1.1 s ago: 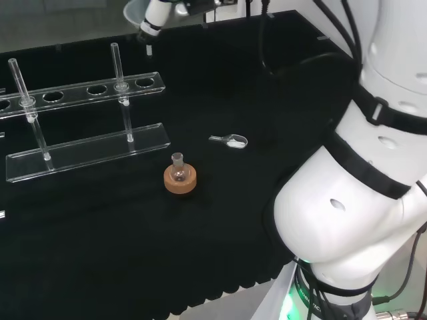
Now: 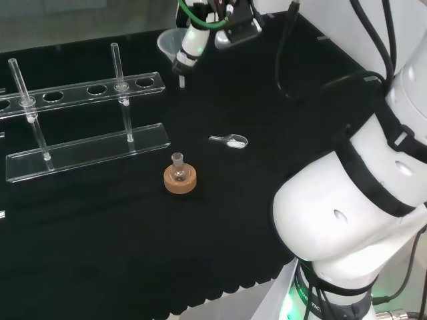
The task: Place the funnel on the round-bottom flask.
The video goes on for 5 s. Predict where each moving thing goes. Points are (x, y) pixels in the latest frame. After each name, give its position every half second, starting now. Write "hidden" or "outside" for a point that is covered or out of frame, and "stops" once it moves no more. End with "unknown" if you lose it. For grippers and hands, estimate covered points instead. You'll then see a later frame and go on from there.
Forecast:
translucent plastic funnel: (175, 48) (178, 76) (173, 96) (168, 108) (172, 107) (172, 112) (171, 115) (171, 120) (171, 121) (171, 126) (171, 132)
robot's hand: (191, 59) (191, 88) (186, 106) (180, 119) (185, 115) (185, 121) (184, 123) (184, 128) (183, 129) (183, 133) (183, 139)

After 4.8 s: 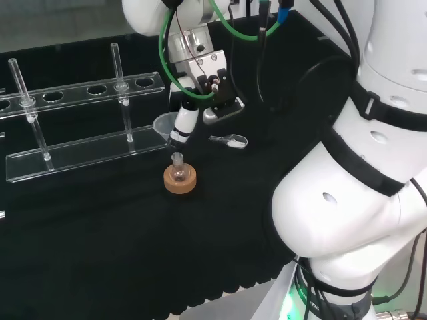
translucent plastic funnel: (171, 129) (170, 137) (173, 137) (174, 137) (175, 139) (174, 140) (173, 140) (173, 140) (172, 139) (174, 140) (176, 141)
robot's hand: (183, 137) (180, 144) (183, 145) (185, 145) (186, 147) (185, 152) (185, 154) (182, 150) (183, 147) (177, 141) (165, 129)

